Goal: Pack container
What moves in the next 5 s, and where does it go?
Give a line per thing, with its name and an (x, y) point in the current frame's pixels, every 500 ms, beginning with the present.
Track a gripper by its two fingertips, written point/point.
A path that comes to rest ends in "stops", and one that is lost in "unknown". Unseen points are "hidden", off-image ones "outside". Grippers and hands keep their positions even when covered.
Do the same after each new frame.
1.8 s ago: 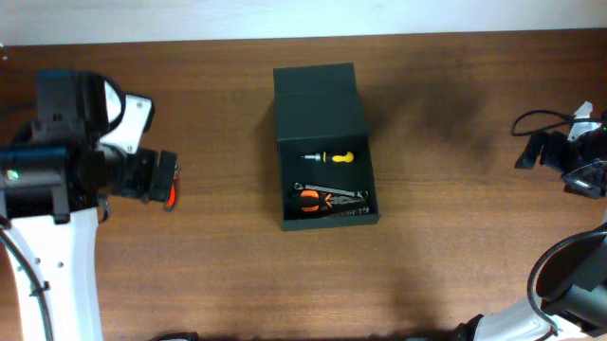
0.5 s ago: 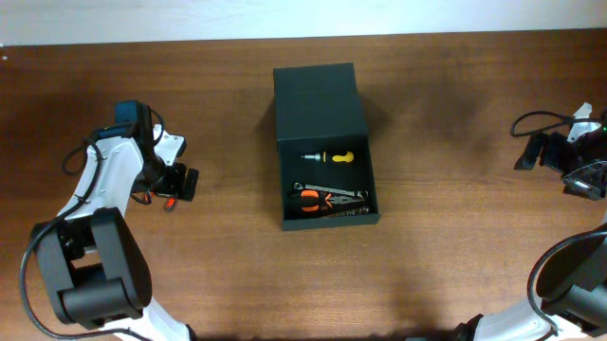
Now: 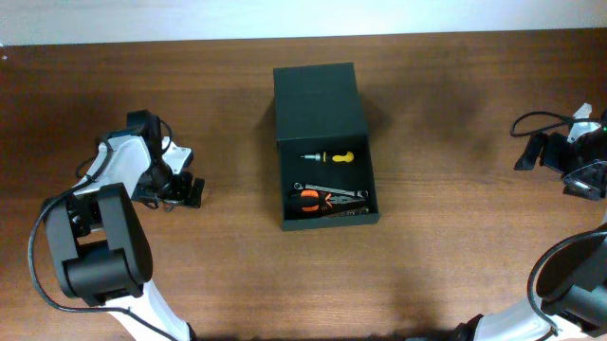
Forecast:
red-handled cutting pliers: (161, 189) (161, 189) (161, 189) (164, 190) hidden hidden hidden hidden (334, 176) stops
robot's left gripper: (160, 201)/(200, 206) (161, 199)/(198, 204) (171, 201)/(187, 203) (178, 202)/(181, 202) (189, 183)/(192, 184) (301, 129)/(302, 132) (329, 165)/(329, 167) (323, 188)/(323, 190) (317, 177)/(324, 199) (251, 96)/(269, 114) (237, 88)/(237, 88)
robot's right gripper: (517, 167)/(562, 189) (516, 170)/(561, 192) (515, 173)/(560, 194) (513, 171)/(558, 193) (514, 170)/(557, 193) (514, 168)/(558, 190) (514, 168)/(558, 190) (514, 168)/(558, 190) (512, 167)/(556, 189) (502, 168)/(506, 171) (422, 140)/(422, 140)

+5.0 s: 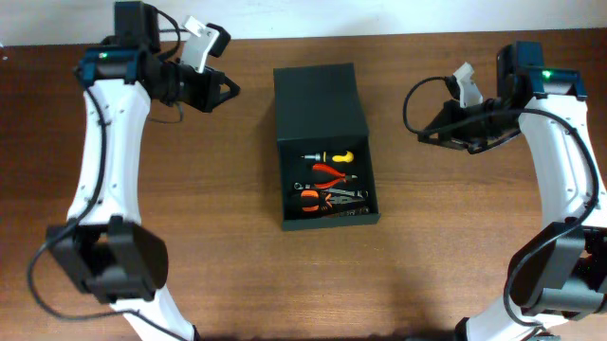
dark green box with hinged lid: (325, 147) (325, 147) (325, 147) (325, 147) (325, 146) (326, 144) (327, 139) (329, 134) (329, 128) (328, 123) (333, 123)
robot's left gripper: (237, 88)/(237, 88) (259, 102)/(259, 102) (263, 109)/(263, 109) (267, 130)/(267, 130) (277, 127)/(277, 127) (282, 115)/(282, 115) (281, 103)/(281, 103) (290, 105)/(290, 105) (289, 105)/(289, 105) (288, 100)/(288, 100) (298, 99)/(298, 99)
robot's right gripper: (422, 140)/(422, 140) (402, 127)/(402, 127) (395, 135)/(395, 135) (384, 141)/(384, 141) (364, 137)/(364, 137) (365, 126)/(365, 126) (374, 118)/(374, 118) (384, 123)/(384, 123) (377, 121)/(377, 121) (376, 119)/(376, 119) (381, 108)/(381, 108)

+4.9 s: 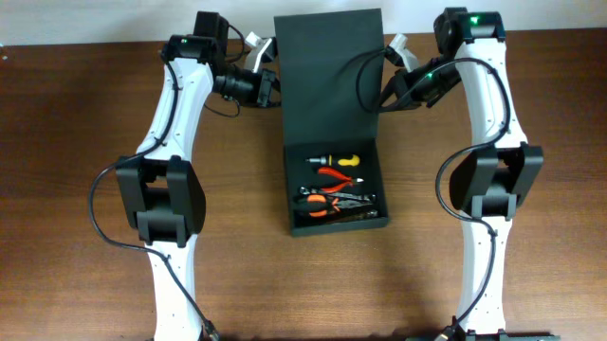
red-handled cutting pliers: (340, 180) (351, 182) (353, 182) hidden hidden hidden hidden hidden hidden hidden hidden
dark green box with hinged lid: (332, 122) (341, 129) (348, 162) (352, 189) stops
orange and black long-nose pliers: (334, 205) (347, 207) (349, 207) hidden hidden hidden hidden hidden hidden hidden hidden
silver wrench: (337, 194) (351, 195) (353, 195) hidden hidden hidden hidden hidden hidden hidden hidden
robot's left gripper: (296, 99)/(296, 99) (301, 99)/(301, 99) (330, 144)/(330, 144) (283, 146)/(283, 146) (215, 109)/(215, 109) (208, 107)/(208, 107) (202, 106)/(207, 107) (163, 106)/(168, 106) (170, 184)/(180, 185) (152, 195)/(205, 201) (152, 196)/(205, 201)
robot's right gripper: (375, 109)/(375, 109) (410, 95)/(411, 95) (466, 93)/(468, 94) (472, 93)/(476, 94) (429, 173)/(430, 173) (379, 206)/(380, 205) (378, 199)/(383, 198) (510, 142)/(517, 144) (487, 211)/(521, 215) (464, 220)/(516, 228) (458, 218)/(508, 226)

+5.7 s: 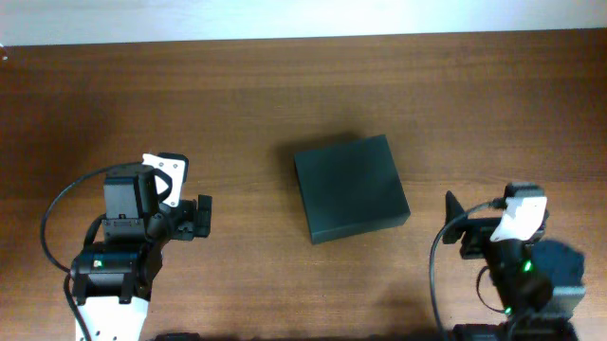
robot's left gripper: (152, 195)/(205, 201) (152, 195)/(205, 201) (152, 195)/(205, 201) (152, 195)/(205, 201) (151, 205)/(205, 210) (148, 192)/(206, 197) (172, 208)/(223, 215) (176, 209)/(227, 216) (168, 211)/(219, 213) stops
robot's right gripper: (451, 193)/(507, 190) (437, 198)/(489, 194) (438, 204)/(488, 202) stops

